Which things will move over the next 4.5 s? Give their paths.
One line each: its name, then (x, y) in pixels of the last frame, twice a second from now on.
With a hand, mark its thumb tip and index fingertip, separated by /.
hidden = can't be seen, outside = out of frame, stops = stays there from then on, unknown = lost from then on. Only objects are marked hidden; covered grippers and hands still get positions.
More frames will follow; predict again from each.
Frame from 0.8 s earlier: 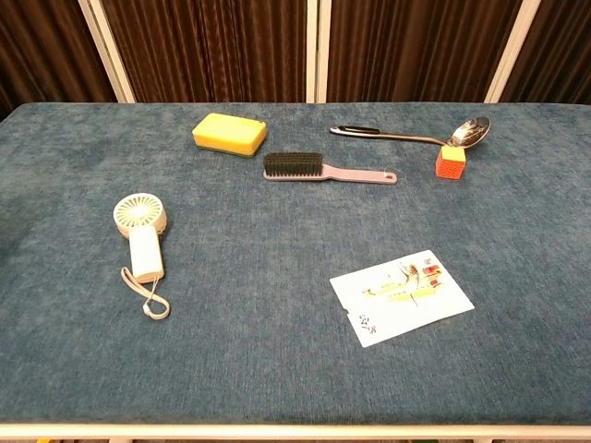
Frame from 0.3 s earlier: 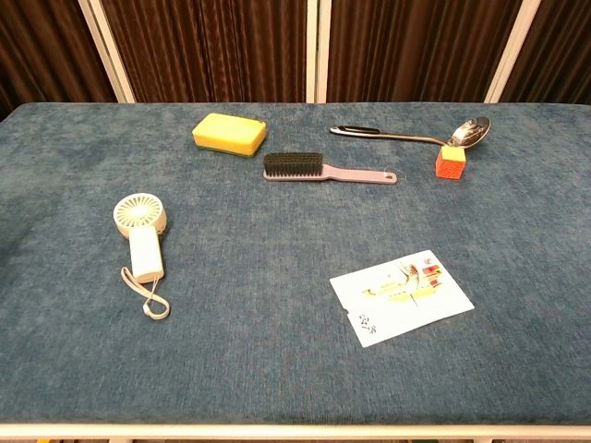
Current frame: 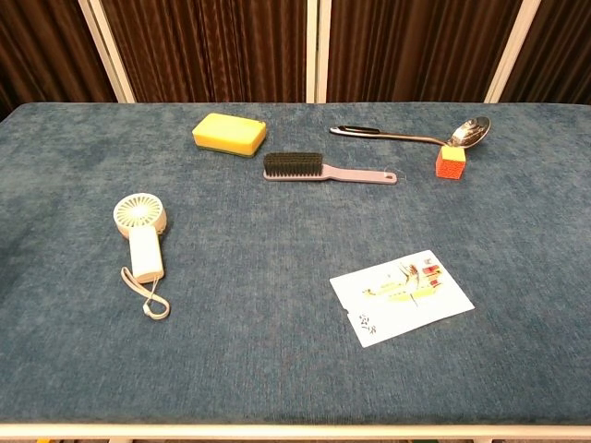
left robot hand: outside (0, 238)/(45, 181) (71, 279)/(127, 224) (92, 272)/(143, 223) (94, 273)/(143, 225) (93, 276)/(141, 230) (95, 276)/(141, 234) (98, 276)/(144, 234) (94, 260)/(130, 229) (19, 199)/(39, 158)

